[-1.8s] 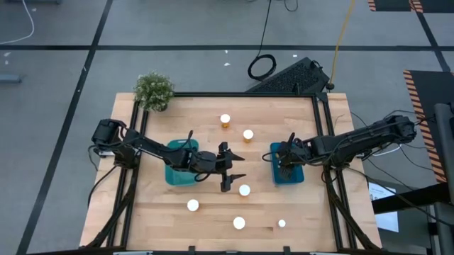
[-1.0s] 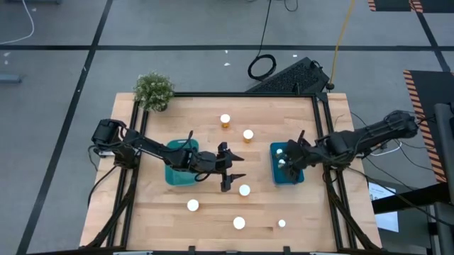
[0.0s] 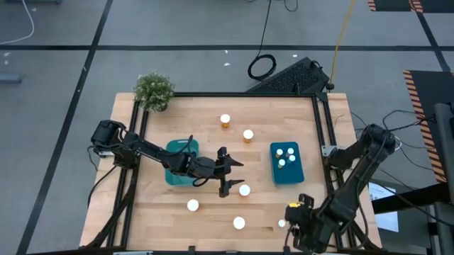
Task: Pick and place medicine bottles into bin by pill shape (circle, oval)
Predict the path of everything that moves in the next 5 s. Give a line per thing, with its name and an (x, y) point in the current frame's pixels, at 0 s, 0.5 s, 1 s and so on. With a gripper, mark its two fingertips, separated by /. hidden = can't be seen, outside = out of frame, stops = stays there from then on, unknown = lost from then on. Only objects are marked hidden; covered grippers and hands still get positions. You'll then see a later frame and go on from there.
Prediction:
robot's right gripper: (288, 230)/(290, 220) (282, 232)/(283, 222) (279, 228)/(280, 218) (281, 228)/(281, 216) (281, 229)/(281, 217) (282, 227)/(282, 219) (281, 225)/(281, 218) (287, 198)/(288, 192) (293, 175)/(295, 169) stops

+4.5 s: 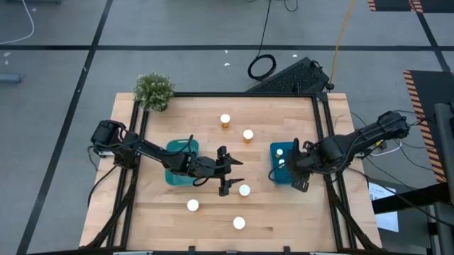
robot's left gripper: (243, 164)/(245, 179) (243, 164)/(245, 179) (243, 164)/(245, 179) (243, 164)/(245, 179) (242, 164)/(243, 179) (236, 151)/(238, 165) (233, 124)/(235, 137) (246, 118)/(247, 132) (250, 126)/(251, 141) stops
robot's right gripper: (295, 172)/(297, 167) (294, 172)/(296, 167) (292, 174)/(294, 170) (291, 175)/(294, 168) (291, 174)/(295, 168) (280, 174)/(284, 166) (275, 166)/(277, 157) stops

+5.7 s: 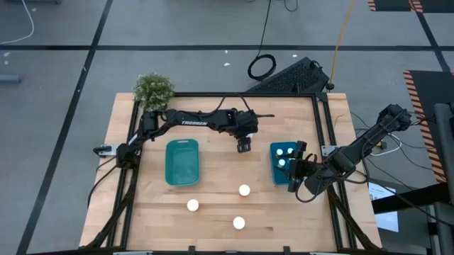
large white-capped amber bottle: (248, 136) (247, 137) (223, 137) (200, 141) (187, 143) hidden hidden hidden hidden (178, 152) (178, 152)
robot's left gripper: (248, 130)/(249, 139) (245, 131)/(246, 141) (224, 126)/(225, 138) (197, 131)/(199, 143) (182, 141)/(186, 151) (178, 147)/(182, 155) (176, 146)/(181, 155) (177, 146)/(182, 155) (177, 142)/(183, 155) (185, 121)/(193, 134) (198, 124)/(203, 135)

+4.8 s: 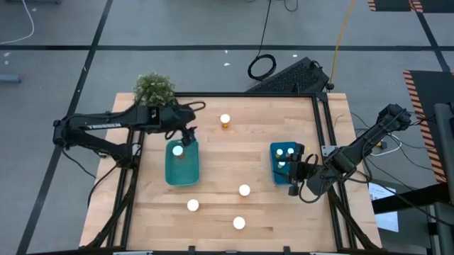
robot's left gripper: (191, 115)/(197, 127) (198, 135)/(202, 148) (199, 145)/(201, 158) (210, 134)/(214, 146) (221, 114)/(227, 125) (217, 110)/(228, 124) (220, 112)/(231, 125) (221, 111)/(232, 123) (223, 112)/(230, 122) (222, 114)/(228, 123) (219, 117)/(224, 125)

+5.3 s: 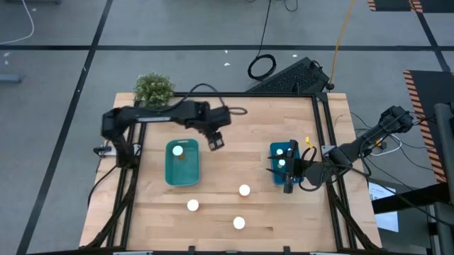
robot's left gripper: (214, 126)/(217, 135) (192, 138)/(196, 149) (187, 145)/(191, 155) (187, 144)/(192, 153) (188, 145)/(193, 154) (189, 143)/(196, 154) (191, 143)/(198, 156) (191, 155)/(195, 169) (192, 175)/(190, 193) (189, 182)/(186, 198) (191, 191)/(187, 206)

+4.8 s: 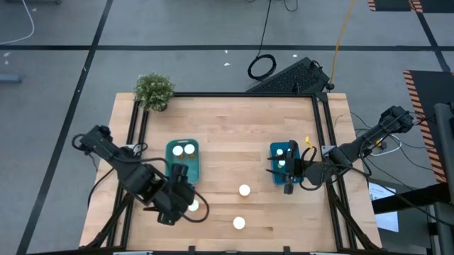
robot's left gripper: (189, 188)/(185, 202) (196, 196)/(190, 214) (196, 197)/(190, 214) (196, 197)/(192, 213) (196, 197)/(192, 214) (196, 201)/(192, 212) (196, 192)/(193, 203) (193, 176)/(189, 188) (191, 163)/(188, 175) (185, 156)/(185, 168) (180, 159)/(181, 169)

